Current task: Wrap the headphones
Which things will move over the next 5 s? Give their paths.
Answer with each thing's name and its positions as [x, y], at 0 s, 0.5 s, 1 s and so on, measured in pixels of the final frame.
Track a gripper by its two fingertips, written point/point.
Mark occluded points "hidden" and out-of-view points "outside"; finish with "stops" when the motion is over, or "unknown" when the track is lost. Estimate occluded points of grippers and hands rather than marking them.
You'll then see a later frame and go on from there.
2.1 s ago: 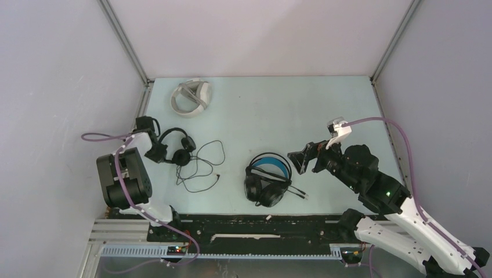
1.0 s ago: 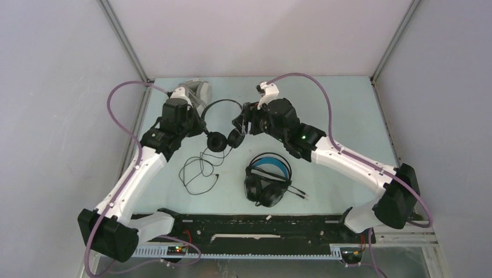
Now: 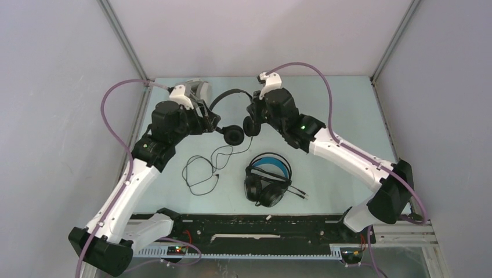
small black wired headphones: [234, 121] [237, 128] [240, 135] [241, 136] [242, 137] [243, 139] [244, 141] [246, 138] stops
robot's left gripper: [203, 118]/[219, 117] [209, 108]/[226, 113] [215, 105]/[231, 114] [224, 113]/[224, 113] [230, 113]/[230, 113] [234, 111]/[234, 111] [234, 119]/[234, 119] [238, 111]/[238, 111] stops
robot's right gripper: [249, 108]/[250, 108] [249, 116]/[250, 115] [250, 121]/[251, 121] [249, 121]/[250, 120] [255, 119]/[256, 117] [259, 120]/[261, 119] [259, 129]/[261, 127] [256, 124]/[262, 118] [257, 114]/[261, 111] stops

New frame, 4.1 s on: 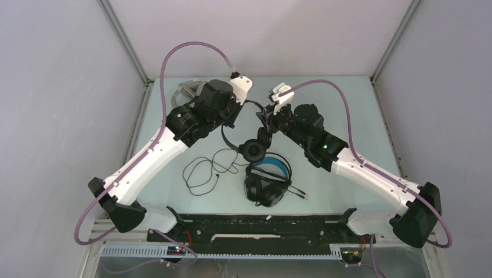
small black wired headphones: [247, 134] [247, 134] [247, 135] [250, 134] [256, 134] [262, 131] [260, 131] [254, 123] [245, 109] [247, 111] [248, 114]
robot's left gripper: [236, 111]/[236, 111] [237, 113]/[237, 113] [239, 109]/[239, 109] [243, 107]/[243, 107] [250, 100]/[254, 105] [239, 107]/[254, 120] [243, 102]/[248, 106] [241, 106]/[241, 106] [222, 92]/[222, 92] [222, 93]/[222, 93] [226, 98]/[226, 98]
robot's right gripper: [256, 113]/[261, 110] [256, 115]/[260, 111] [257, 111]/[261, 107] [260, 108]/[263, 103] [263, 105]/[266, 101] [270, 102]/[272, 101] [268, 105]/[270, 103] [267, 107]/[271, 105] [267, 117]/[282, 100] [247, 144]/[255, 115] [248, 139]/[249, 127]

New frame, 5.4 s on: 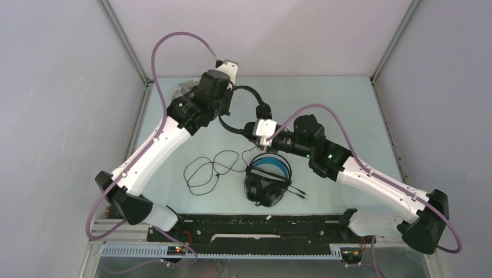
small black wired headphones: [248, 115] [250, 111] [246, 102] [242, 94] [242, 91] [243, 88] [243, 96] [243, 120] [242, 128] [241, 136] [241, 138]
robot's left gripper: [224, 101]/[224, 101] [231, 93]/[231, 93] [224, 87]/[224, 87] [216, 72]/[216, 72] [223, 73]/[223, 73] [221, 69]/[221, 69] [222, 73]/[222, 73] [238, 103]/[238, 103] [238, 118]/[238, 118] [230, 122]/[230, 122] [220, 113]/[220, 113]
robot's right gripper: [250, 138]/[253, 128] [255, 128]/[258, 123] [267, 126]/[275, 109] [271, 129]/[282, 110] [243, 146]/[251, 125] [233, 146]/[238, 131] [240, 133]/[240, 133] [252, 121]/[252, 121] [264, 118]/[265, 118] [267, 118]/[267, 118] [262, 125]/[262, 124]

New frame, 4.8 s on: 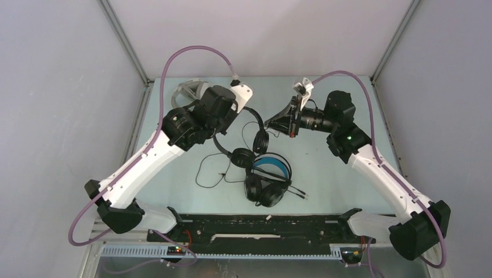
small black wired headphones: [241, 141] [241, 134] [242, 127] [245, 126] [249, 128] [245, 118] [240, 106] [239, 94] [239, 86] [244, 88] [248, 92]
robot's left gripper: [225, 116]/[225, 116] [216, 110]/[216, 110] [216, 106]/[216, 106] [219, 107]/[219, 107] [222, 110]/[222, 110] [219, 104]/[219, 104] [213, 97]/[213, 97] [209, 89]/[209, 89] [213, 85]/[213, 85] [220, 86]/[220, 86] [225, 88]/[225, 88]
robot's right gripper: [264, 123]/[264, 123] [258, 123]/[258, 123] [256, 115]/[256, 115] [256, 111]/[256, 111] [260, 112]/[260, 112] [246, 119]/[247, 118] [235, 125]/[236, 124] [237, 130]/[241, 126] [252, 137]/[262, 119] [248, 141]/[256, 119] [236, 141]/[241, 123]

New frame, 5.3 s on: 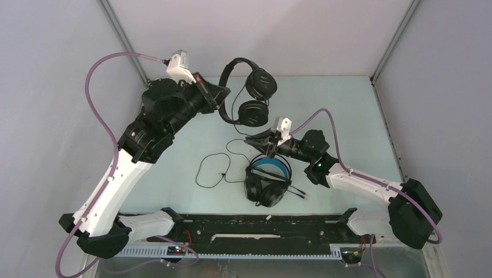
small black wired headphones: [249, 94] [251, 112] [249, 127] [244, 130] [239, 134] [235, 133] [233, 128] [232, 128] [231, 128] [231, 126] [233, 120]
robot's left gripper: [229, 89]/[229, 89] [240, 102]/[240, 102] [235, 109]/[235, 109] [230, 96]/[230, 96] [235, 111]/[235, 111] [228, 104]/[228, 104] [225, 101]/[225, 101] [222, 101]/[222, 101] [218, 105]/[218, 105] [218, 104]/[218, 104] [216, 101]/[216, 101]
robot's right gripper: [245, 139]/[245, 137] [264, 119]/[264, 118] [265, 124]/[265, 124] [267, 129]/[267, 129] [266, 127]/[266, 127] [261, 139]/[261, 139] [260, 137]/[260, 137] [251, 132]/[251, 132] [252, 125]/[252, 125] [252, 124]/[252, 124] [242, 117]/[242, 117]

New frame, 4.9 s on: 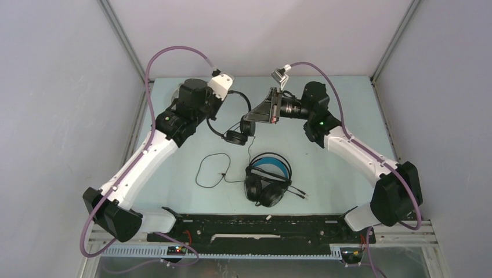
small black wired headphones: [233, 121] [233, 114] [232, 106] [233, 96] [228, 88] [225, 82] [226, 81] [228, 81] [229, 81] [230, 82] [224, 73]
robot's left gripper: [217, 101]/[217, 101] [211, 102]/[211, 102] [208, 98]/[208, 98] [207, 93]/[207, 93] [202, 89]/[202, 89] [200, 85]/[200, 85] [203, 84]/[203, 84] [206, 83]/[206, 83] [208, 82]/[208, 82] [214, 80]/[214, 80] [204, 75]/[204, 75]
robot's right gripper: [243, 117]/[243, 117] [234, 113]/[234, 113] [227, 119]/[228, 119] [226, 126]/[227, 124] [228, 124]/[230, 121] [225, 130]/[227, 126] [224, 135]/[234, 115] [211, 140]/[218, 122] [211, 138]/[212, 135] [220, 128]/[220, 128] [229, 137]/[229, 136]

